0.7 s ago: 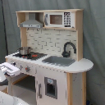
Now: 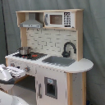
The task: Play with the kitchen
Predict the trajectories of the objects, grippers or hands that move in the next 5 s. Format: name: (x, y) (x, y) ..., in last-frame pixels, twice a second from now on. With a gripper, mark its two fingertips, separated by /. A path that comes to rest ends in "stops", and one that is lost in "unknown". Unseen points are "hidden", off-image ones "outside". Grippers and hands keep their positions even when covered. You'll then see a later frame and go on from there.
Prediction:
robot gripper: (19, 67)/(26, 70) (20, 68)/(27, 71) (21, 69)/(29, 72) (22, 69)/(29, 71) (23, 68)/(30, 71) (24, 68)/(30, 70) (25, 68)/(29, 70) (25, 68)/(29, 70) (26, 68)/(29, 70) stops

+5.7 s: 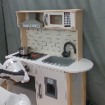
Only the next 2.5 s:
robot gripper: (26, 67)/(28, 71) (26, 67)/(28, 71) (27, 66)/(28, 71) (27, 66)/(27, 71) (26, 65)/(27, 72) (26, 64)/(26, 73)

